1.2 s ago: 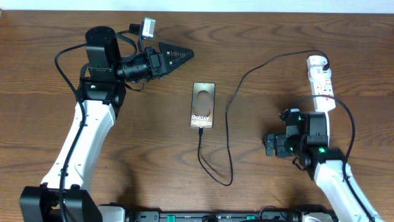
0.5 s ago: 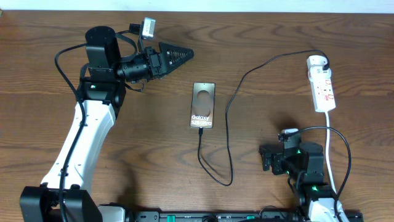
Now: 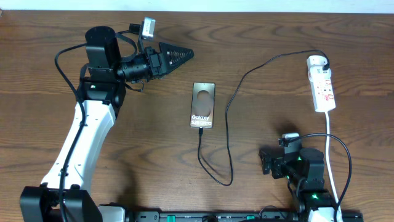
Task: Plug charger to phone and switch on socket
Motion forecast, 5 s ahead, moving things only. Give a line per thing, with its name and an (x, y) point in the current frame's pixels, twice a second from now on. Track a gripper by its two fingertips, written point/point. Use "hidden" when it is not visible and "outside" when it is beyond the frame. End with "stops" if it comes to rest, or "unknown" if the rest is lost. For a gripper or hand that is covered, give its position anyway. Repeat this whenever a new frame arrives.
robot's left gripper: (184, 58)/(193, 54) (184, 58)/(193, 54) (184, 58)/(193, 54) (184, 58)/(193, 54) (184, 58)/(193, 54) (184, 58)/(193, 54) (179, 48)/(195, 50) (144, 80)/(169, 82) (130, 116)/(155, 117) (119, 126)/(146, 124) (103, 127)/(134, 126)
robot's right gripper: (260, 152)/(287, 147) (262, 145)/(290, 140) (268, 134)/(298, 127) (272, 131)/(304, 123) stops

